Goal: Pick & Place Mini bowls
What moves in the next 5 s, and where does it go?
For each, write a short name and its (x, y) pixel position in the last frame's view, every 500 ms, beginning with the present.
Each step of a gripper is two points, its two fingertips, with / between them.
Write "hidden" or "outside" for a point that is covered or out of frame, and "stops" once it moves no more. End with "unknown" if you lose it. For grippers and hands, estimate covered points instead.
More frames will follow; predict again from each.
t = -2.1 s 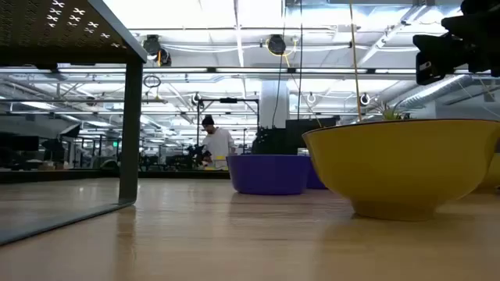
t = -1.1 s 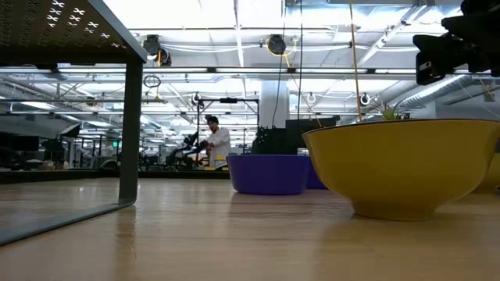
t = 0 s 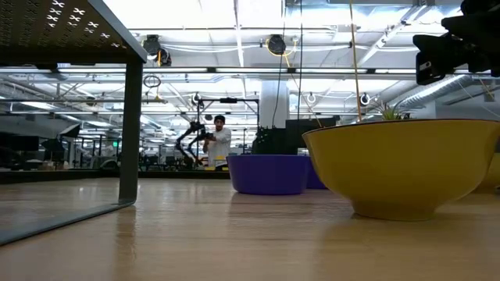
robot's right gripper: (442, 33)/(417, 49) (442, 33)/(417, 49) (442, 33)/(417, 49) (442, 33)/(417, 49) outside/(416, 18) outside (379, 56)/(384, 65) (391, 110)/(399, 110) (403, 153)/(411, 152) (400, 164)/(409, 164) (403, 163)/(404, 163)

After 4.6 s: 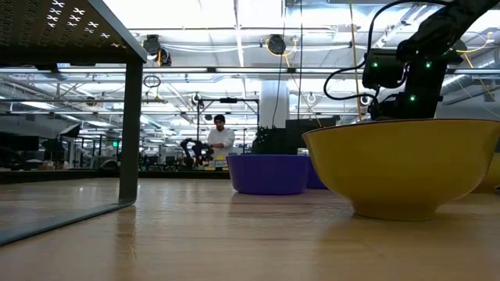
purple mini bowl: hidden hidden hidden (295, 80) (279, 59) (272, 58) (262, 57) (252, 56) (250, 59) (244, 52) (237, 55)
robot's left gripper: (109, 42)/(94, 40) (109, 42)/(94, 40) (109, 42)/(94, 40) (109, 37)/(94, 35) (100, 22)/(80, 15) (102, 11)/outside (132, 35)/(128, 23) (187, 33)/(196, 30) (213, 48)/(227, 54) (218, 55)/(232, 59) (218, 47)/(224, 49)
robot's right gripper: (400, 164)/(408, 164) (397, 162)/(397, 161) (362, 130)/(362, 130) (310, 75)/(310, 75) (296, 54)/(296, 54) (289, 55)/(289, 55) (289, 54)/(289, 54) (268, 52)/(268, 52) (270, 51)/(270, 51) (263, 44)/(263, 44) (261, 47)/(261, 47)

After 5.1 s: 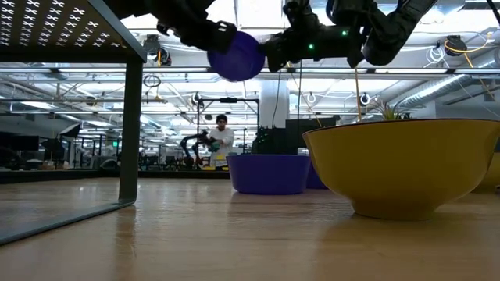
purple mini bowl: (236, 55) (204, 26) hidden hidden hidden hidden hidden hidden hidden hidden hidden
robot's left gripper: (218, 47)/(219, 47) (186, 19)/(186, 19) outside outside outside outside outside outside outside outside outside
robot's right gripper: (260, 50)/(260, 50) (260, 65)/(263, 64) (262, 70)/(266, 69) stops

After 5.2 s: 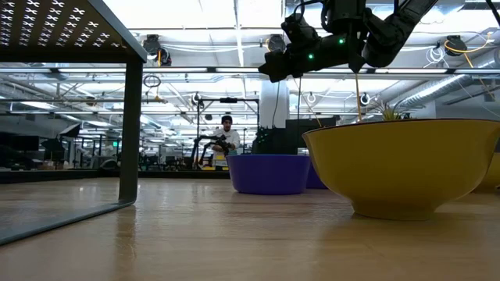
robot's left gripper: outside outside outside outside outside (204, 48)/(204, 48) (245, 41)/(244, 40) (271, 66)/(271, 65) (265, 94)/(266, 93) (262, 97)/(263, 97) (260, 99)/(261, 99)
robot's right gripper: (262, 71)/(266, 70) (262, 69)/(266, 68) (262, 70)/(266, 69) (262, 69)/(266, 68) (260, 62)/(264, 61) (283, 75)/(286, 75) (324, 122)/(326, 122) (332, 135)/(335, 135) (331, 153)/(336, 155) (345, 170)/(349, 171) (365, 171)/(366, 171)

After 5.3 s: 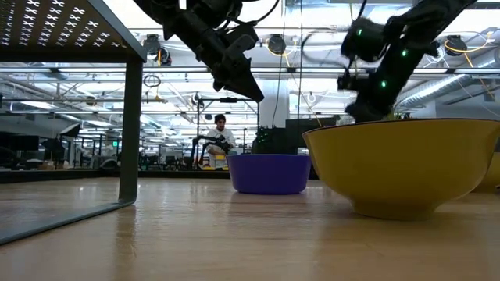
purple mini bowl: hidden (317, 83) (307, 75) (301, 69) (292, 52) (273, 43) (253, 33) (248, 34) (245, 37) (241, 39) (212, 20)
robot's left gripper: (261, 99)/(261, 98) (263, 96)/(264, 96) (274, 76)/(281, 71) (260, 69)/(273, 70) (235, 41)/(247, 39) (228, 41)/(239, 38) (222, 38)/(233, 35) (217, 34)/(231, 33) (217, 34)/(231, 32) (219, 37)/(221, 36) (201, 14)/(202, 14)
robot's right gripper: (355, 139)/(355, 139) (333, 88)/(333, 88) (315, 66)/(315, 66) (310, 66)/(310, 66) (305, 52)/(305, 52) (287, 40)/(287, 40) (261, 32)/(261, 32) (260, 29)/(260, 29) (259, 29)/(259, 29) (257, 28)/(257, 28) (265, 59)/(271, 56)

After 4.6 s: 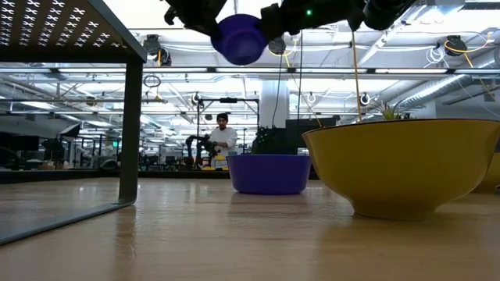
purple mini bowl: (240, 39) (205, 15) (172, 0) hidden hidden hidden hidden hidden hidden hidden hidden
robot's left gripper: (220, 35)/(220, 35) (197, 12)/(197, 12) outside outside outside outside outside outside outside outside outside
robot's right gripper: (256, 27)/(258, 27) (264, 64)/(270, 61) (304, 73)/(308, 73) (346, 41)/(345, 43) (351, 36)/(351, 37) (351, 41)/(351, 42) (351, 27)/(351, 28) (354, 10)/(354, 11) stops

